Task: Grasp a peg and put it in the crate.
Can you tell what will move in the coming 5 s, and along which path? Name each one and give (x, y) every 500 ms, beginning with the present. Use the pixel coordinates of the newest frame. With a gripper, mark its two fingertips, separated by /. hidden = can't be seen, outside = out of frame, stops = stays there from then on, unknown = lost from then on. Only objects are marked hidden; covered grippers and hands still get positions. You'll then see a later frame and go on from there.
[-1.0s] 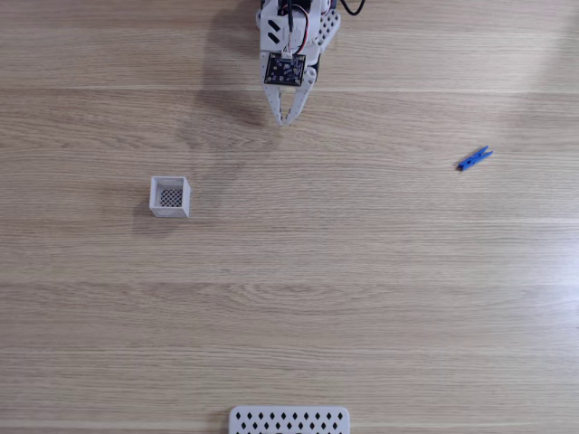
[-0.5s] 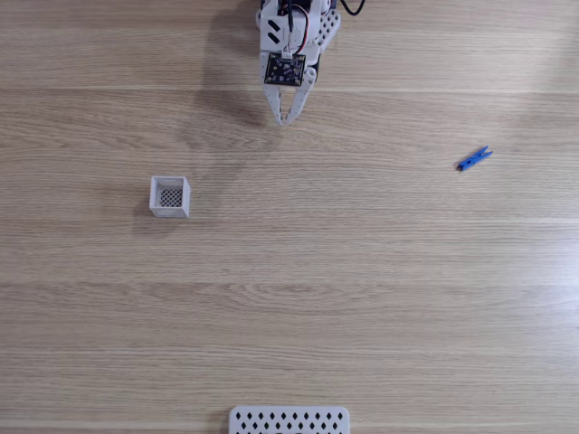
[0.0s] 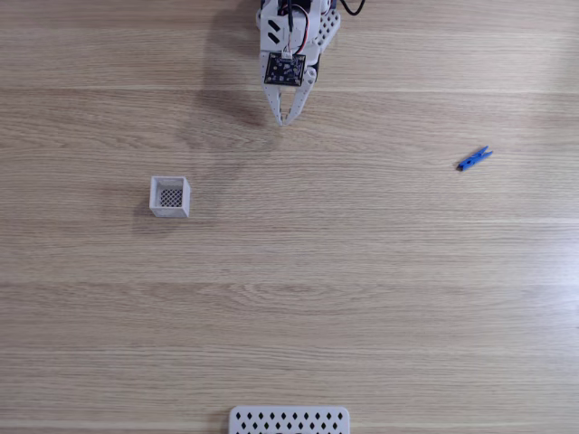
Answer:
blue clothes peg: (475, 158) (475, 158) (475, 158) (475, 158) (475, 158) (475, 158) (475, 158) (475, 158) (473, 156) (396, 164) (270, 180)
gripper: (284, 122)/(284, 122) (284, 122)/(284, 122) (303, 91)/(304, 91) (408, 112)/(409, 112) (471, 127)/(471, 127) (470, 140)/(476, 142) (462, 154)/(477, 163) (464, 152)/(479, 161) (468, 152)/(473, 156) (451, 138)/(456, 139) (309, 191)/(314, 191)

